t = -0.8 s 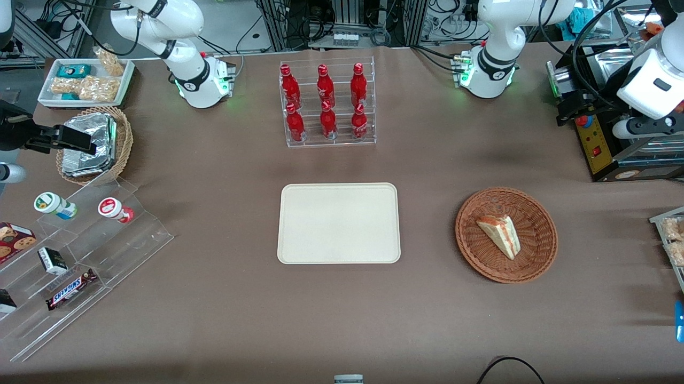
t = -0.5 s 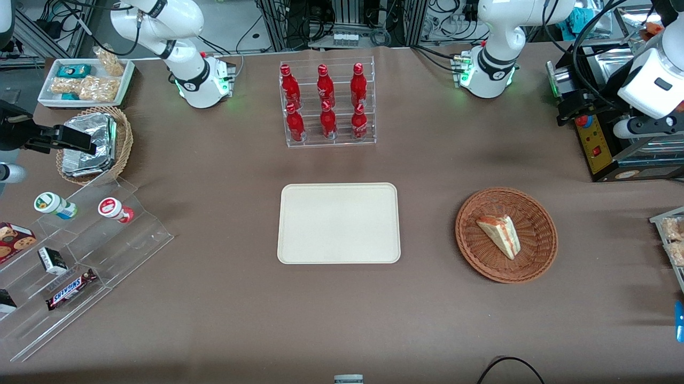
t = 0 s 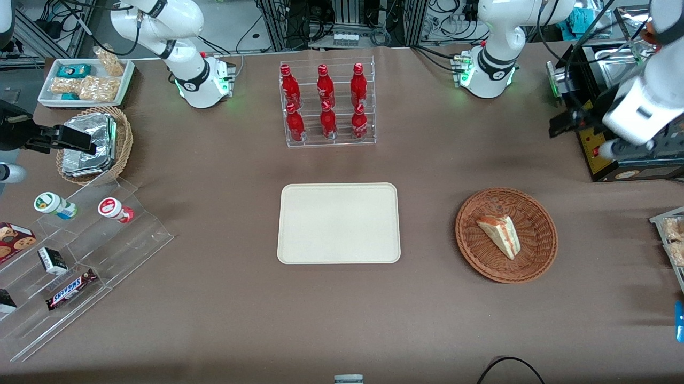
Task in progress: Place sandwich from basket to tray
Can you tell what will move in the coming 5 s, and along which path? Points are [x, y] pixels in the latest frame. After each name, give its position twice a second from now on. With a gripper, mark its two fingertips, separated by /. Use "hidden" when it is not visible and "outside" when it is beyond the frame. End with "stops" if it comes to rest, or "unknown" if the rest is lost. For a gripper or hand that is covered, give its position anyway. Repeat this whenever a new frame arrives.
triangular sandwich: [500, 235] [500, 235] [500, 235] [500, 235] [500, 235] [500, 235] [500, 235] [500, 235] [500, 235] [480, 228] [452, 218]
gripper: [553, 133]/[593, 130] [533, 190]/[565, 181] [518, 220]/[540, 203] [506, 219]/[528, 201] [506, 228]/[523, 209] [501, 235]/[518, 216] [494, 240]/[511, 221] [497, 243]/[514, 224] [489, 239]/[506, 221] [487, 227]/[495, 221] [458, 209]/[464, 207]

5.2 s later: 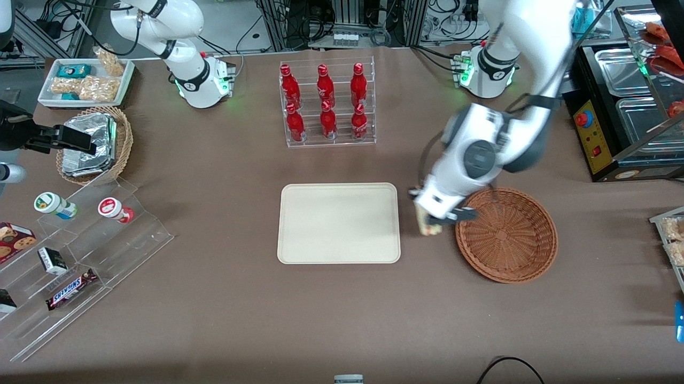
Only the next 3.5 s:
triangular sandwich: [429, 217] [366, 212] [344, 213] stops
gripper: [423, 198]/[429, 197] [360, 191]/[365, 191] [337, 199]/[349, 197] [330, 206]/[356, 203] [390, 190]/[426, 181] [532, 157]/[575, 149] [547, 145]/[591, 136] [561, 128]/[605, 121]

